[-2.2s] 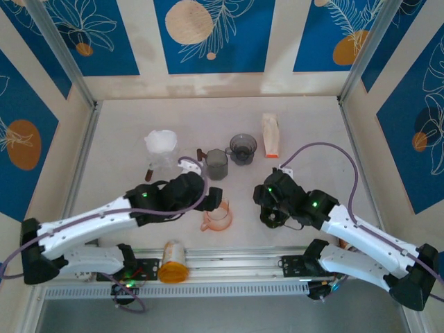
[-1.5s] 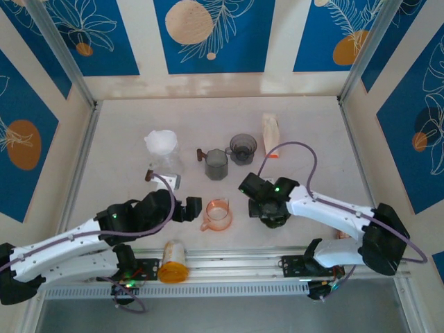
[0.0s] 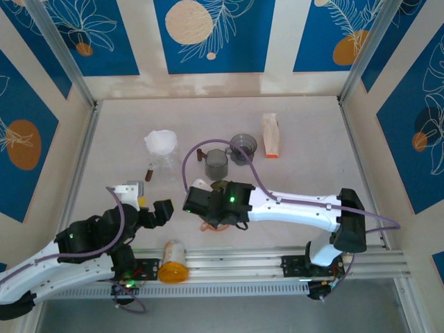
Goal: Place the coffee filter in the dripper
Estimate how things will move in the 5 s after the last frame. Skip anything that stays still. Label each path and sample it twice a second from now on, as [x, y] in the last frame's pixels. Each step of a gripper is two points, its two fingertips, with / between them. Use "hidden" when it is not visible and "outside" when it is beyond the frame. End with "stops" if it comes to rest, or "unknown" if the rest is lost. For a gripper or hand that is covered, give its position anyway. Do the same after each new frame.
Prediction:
robot's left gripper: [146, 199]/[170, 200] [145, 200]/[170, 201] [146, 200]/[170, 201] [151, 200]/[176, 201] [150, 201]/[175, 202] [151, 201]/[175, 202] [151, 201]/[176, 203] [153, 201]/[178, 202] [163, 201]/[187, 203] stops
robot's right gripper: [214, 205]/[215, 204] [208, 214]/[213, 207] [208, 211]/[219, 199] [235, 195]/[249, 194] [229, 197]/[236, 197] [232, 197]/[232, 197] [231, 199]/[231, 199] [227, 196]/[241, 196] [254, 163]/[265, 164] [263, 136]/[271, 137] [264, 134]/[271, 134]

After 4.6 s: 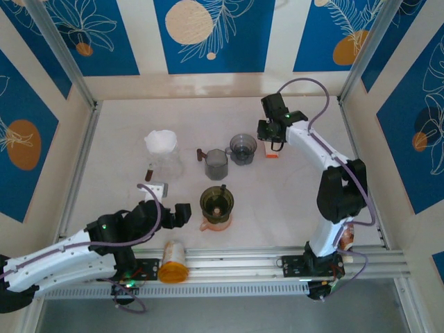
white paper coffee filter: [268, 130] [268, 130] [268, 130] [268, 130] [268, 129] [266, 133] [253, 157] [233, 197] [231, 203] [227, 203] [223, 202]
robot's right gripper: [263, 134]/[271, 135] [264, 132]/[271, 133] [262, 126]/[269, 128] [264, 128]/[266, 129] [264, 127]/[264, 127] [270, 125]/[270, 125] [248, 154]/[248, 154] [237, 192]/[238, 192] [223, 196]/[223, 196] [208, 200]/[209, 200] [209, 203]/[210, 203]

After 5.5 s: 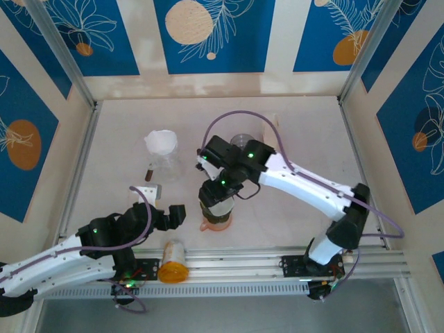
robot's left gripper: [158, 203]/[182, 206] [182, 190]/[205, 194] [195, 197]/[208, 200] [195, 199]/[206, 202] [192, 199]/[202, 201] [193, 200]/[202, 202] [193, 201]/[202, 203] [193, 201]/[202, 203] [193, 202]/[202, 203] [191, 201]/[204, 203] [191, 197]/[204, 199]
robot's right gripper: [206, 202]/[216, 196] [225, 198]/[238, 191] [232, 195]/[246, 189] [226, 194]/[238, 189] [229, 191]/[238, 188] [220, 197]/[238, 189] [218, 205]/[235, 196] [218, 207]/[234, 198] [220, 197]/[237, 188] [231, 195]/[250, 188] [240, 193]/[259, 188]

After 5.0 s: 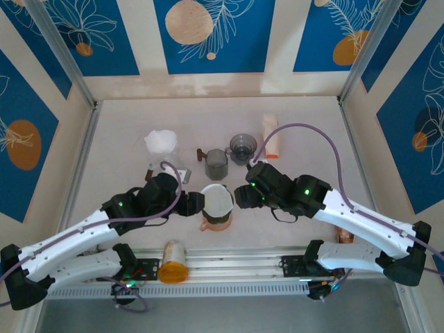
dark green dripper: [216, 204] [216, 204] [216, 204] [216, 204] [216, 204] [216, 204] [216, 204] [216, 204] [216, 204] [216, 204] [209, 199]
white paper coffee filter: [216, 200] [216, 200] [216, 200] [216, 200] [216, 200] [216, 200] [216, 200] [216, 200] [216, 200] [216, 200] [208, 194]
grey pitcher with wooden handle: [215, 164] [215, 164] [215, 164] [215, 164] [215, 164] [217, 168] [219, 165] [221, 161] [225, 148] [228, 138] [221, 131]
robot's left gripper: [191, 196]/[203, 198] [200, 162]/[211, 163] [203, 156]/[217, 157] [199, 160]/[214, 161] [201, 164]/[214, 163] [206, 164]/[211, 164] [207, 164]/[208, 164] [209, 157]/[209, 157] [213, 143]/[213, 143] [214, 133]/[214, 133] [207, 123]/[207, 123]
robot's right gripper: [240, 193]/[259, 188] [248, 193]/[267, 189] [254, 195]/[273, 192] [258, 195]/[277, 192] [258, 195]/[277, 193] [258, 195]/[278, 193] [260, 198]/[280, 196] [255, 217]/[271, 215] [240, 235]/[250, 235] [228, 233]/[236, 235] [219, 225]/[226, 227]

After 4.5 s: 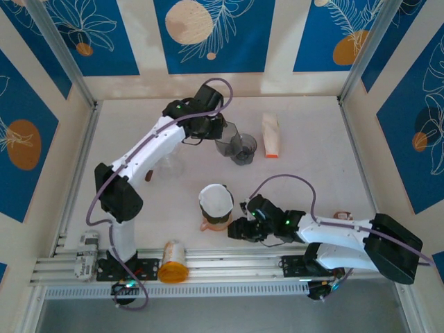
dark green dripper: [216, 204] [209, 199] [200, 184] [193, 168] stops
pink glass pitcher: [217, 215] [211, 211] [203, 197] [196, 182] [196, 181] [196, 181] hidden hidden hidden [196, 181] [196, 181]
white paper coffee filter: [216, 200] [208, 194] [198, 178] [191, 161] stops
grey pitcher with wooden handle: [228, 138] [221, 131] [214, 122] [214, 120] [216, 123] [229, 158] [229, 198] [227, 213] [225, 215] [222, 216] [221, 217]
robot's left gripper: [214, 132]/[214, 132] [207, 123]/[207, 123] [199, 117]/[199, 117] [198, 115]/[198, 115] [201, 119]/[201, 119] [212, 151]/[213, 151] [221, 195]/[221, 195] [215, 205]/[215, 205] [212, 207]/[214, 208] [210, 205]/[218, 208] [202, 195]/[225, 203]
robot's right gripper: [228, 233]/[236, 235] [219, 225]/[225, 227] [204, 209]/[210, 211] [196, 192]/[201, 194] [214, 196]/[222, 199] [259, 181]/[268, 185] [270, 180]/[280, 185] [270, 182]/[280, 187] [269, 184]/[279, 188] [268, 185]/[279, 190] [258, 180]/[272, 186]

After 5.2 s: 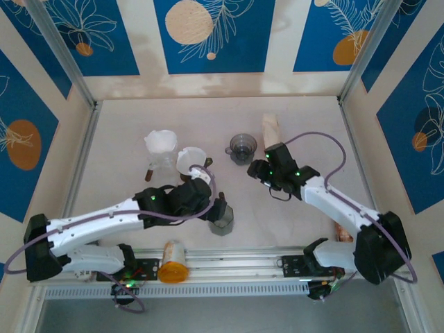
grey transparent dripper: [242, 149] [242, 149] [242, 150] [242, 151] [244, 157] [250, 172] [230, 194] [220, 206] stops
robot's left gripper: [196, 195]/[221, 204] [178, 198]/[203, 205] [171, 199]/[196, 205] [167, 199]/[193, 205] [166, 199]/[191, 205] [164, 198]/[189, 204] [159, 197]/[185, 202] [155, 197]/[181, 202] stops
robot's right gripper: [253, 170]/[266, 177] [250, 150]/[261, 159] [246, 147]/[255, 153] [250, 153]/[252, 154] [255, 157]/[256, 158] [262, 171]/[263, 172] [241, 193]/[243, 193] [232, 203]/[233, 203] [230, 205]/[232, 205] [227, 205]/[236, 205] [229, 199]/[244, 198]

